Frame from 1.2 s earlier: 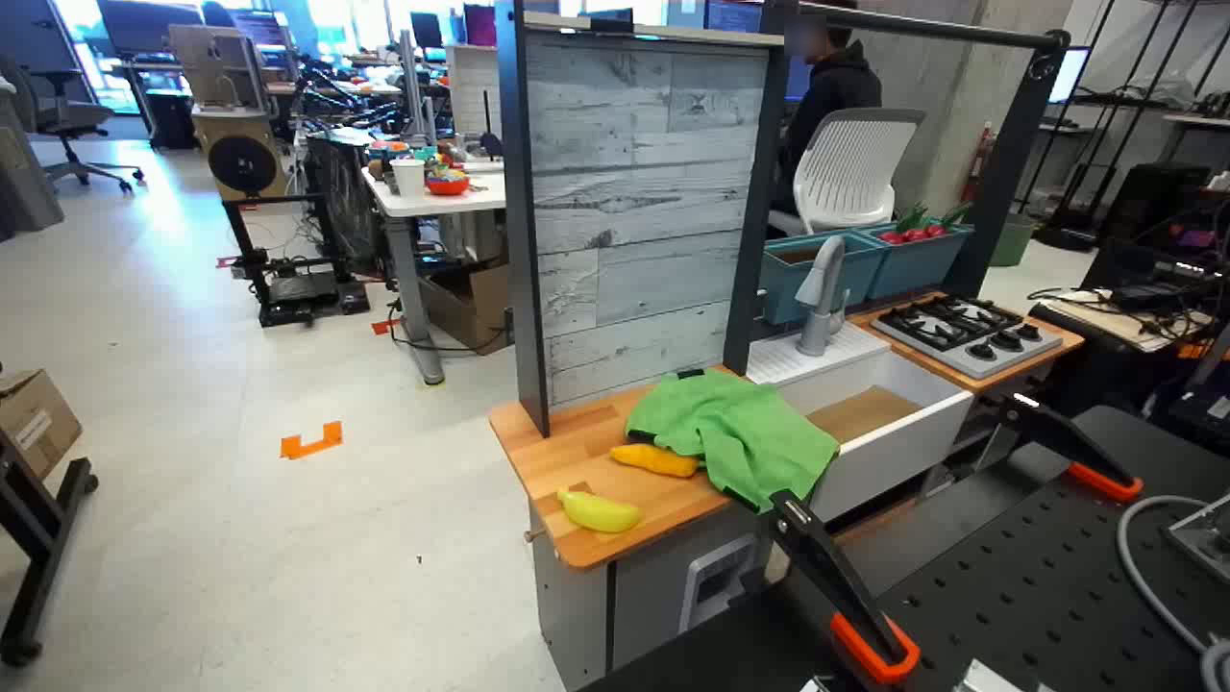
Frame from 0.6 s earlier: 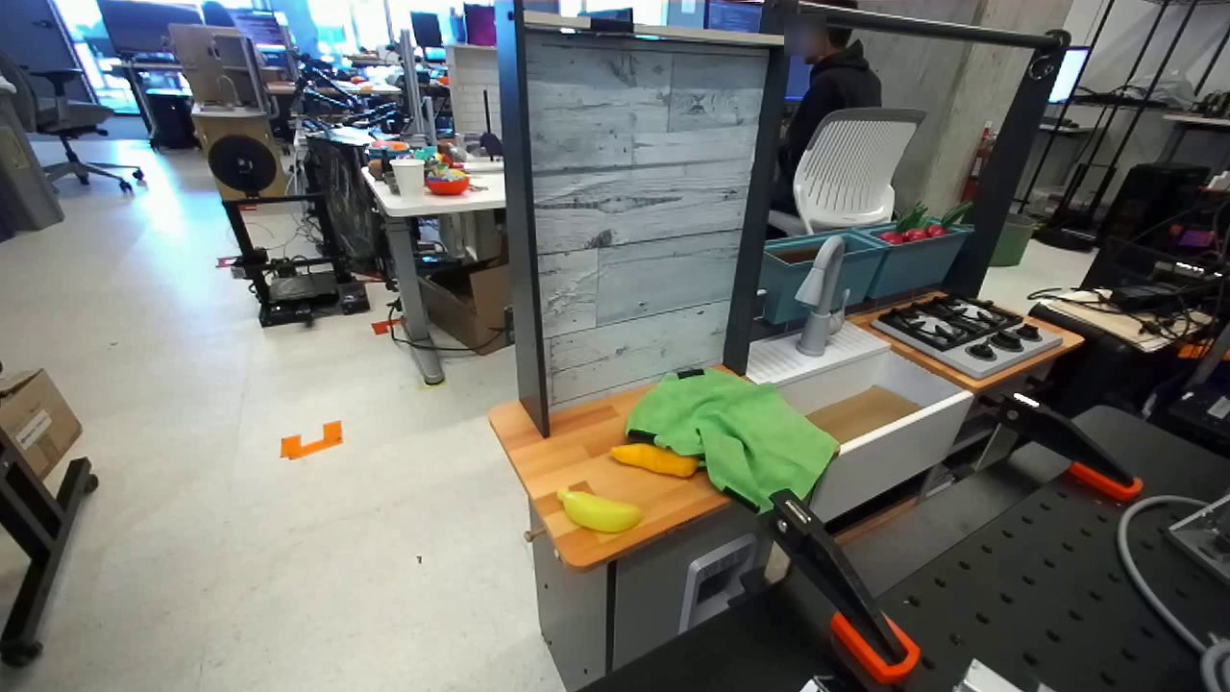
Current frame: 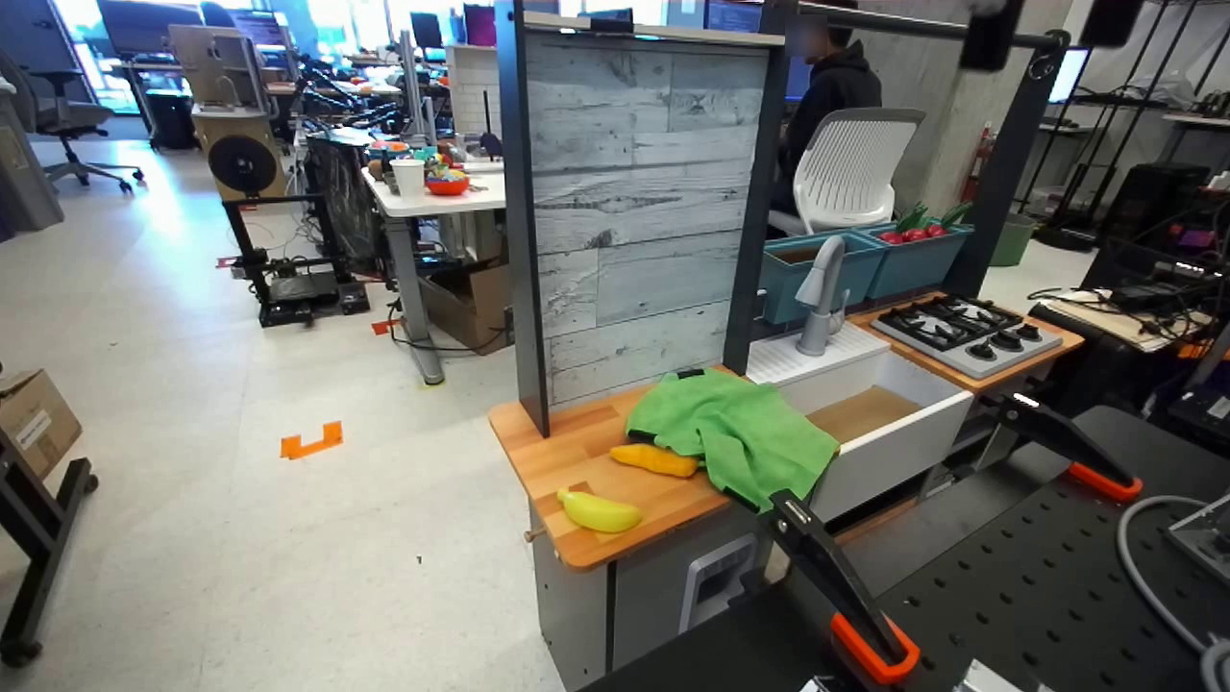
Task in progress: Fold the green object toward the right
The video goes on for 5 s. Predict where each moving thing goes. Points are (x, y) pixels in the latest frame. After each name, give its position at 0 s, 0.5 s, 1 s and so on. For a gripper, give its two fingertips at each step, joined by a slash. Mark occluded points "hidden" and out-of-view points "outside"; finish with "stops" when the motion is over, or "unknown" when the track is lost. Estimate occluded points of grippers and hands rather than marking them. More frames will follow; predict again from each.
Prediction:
orange toy carrot: (655, 459) (655, 459) (655, 459) (655, 459) (655, 459) (655, 459) (655, 459) (655, 459) (645, 458) (635, 455) (639, 434)
gripper: (1100, 41)/(989, 64) (888, 224)/(796, 243) (837, 254)/(750, 272) (797, 282)/(707, 287) (747, 341)/(664, 344) (724, 364)/(650, 371) (719, 394)/(650, 406) (693, 437)/(635, 453) (660, 452)/(637, 459) (648, 452)/(642, 454) (648, 428)/(641, 430)

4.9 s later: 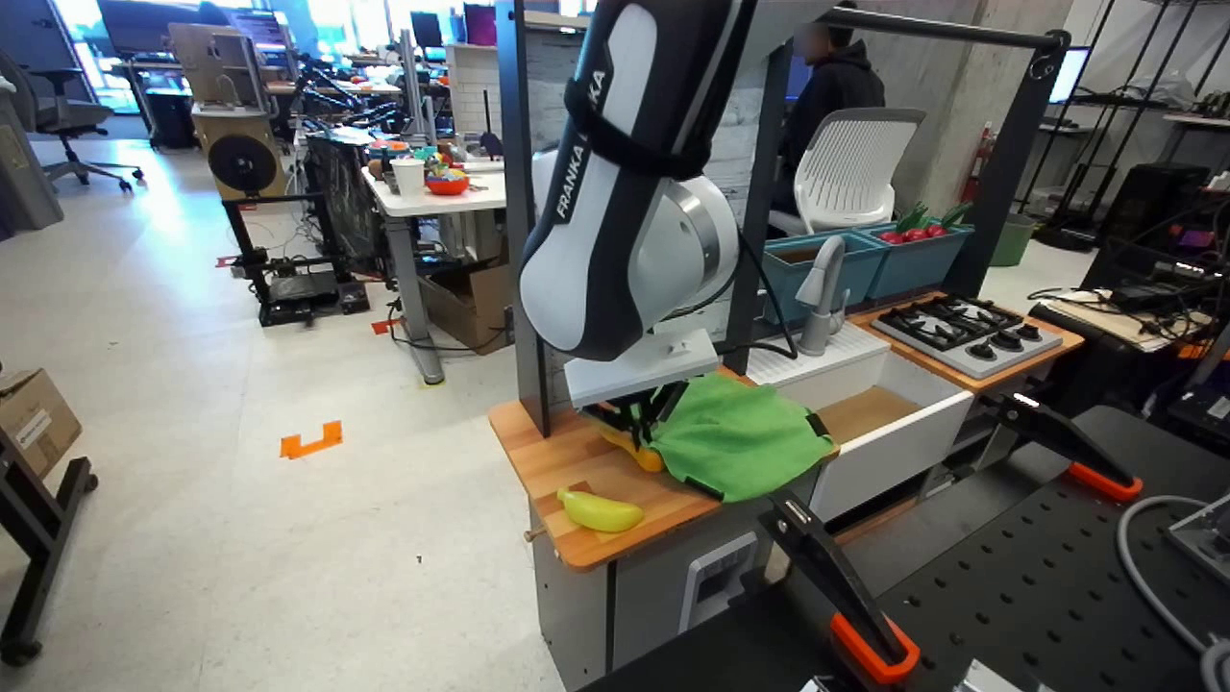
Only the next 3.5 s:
green cloth: (738, 434) (749, 424) (750, 408) (775, 410) stops
orange toy carrot: (632, 448) (656, 397) (723, 373) (767, 380) (771, 398) stops
gripper: (646, 441)/(640, 443) (666, 389)/(660, 390) (733, 369)/(726, 370) (779, 379)/(773, 380) (785, 395)/(752, 399) (790, 388)/(734, 396) (794, 382)/(737, 389) (817, 356)/(754, 358)

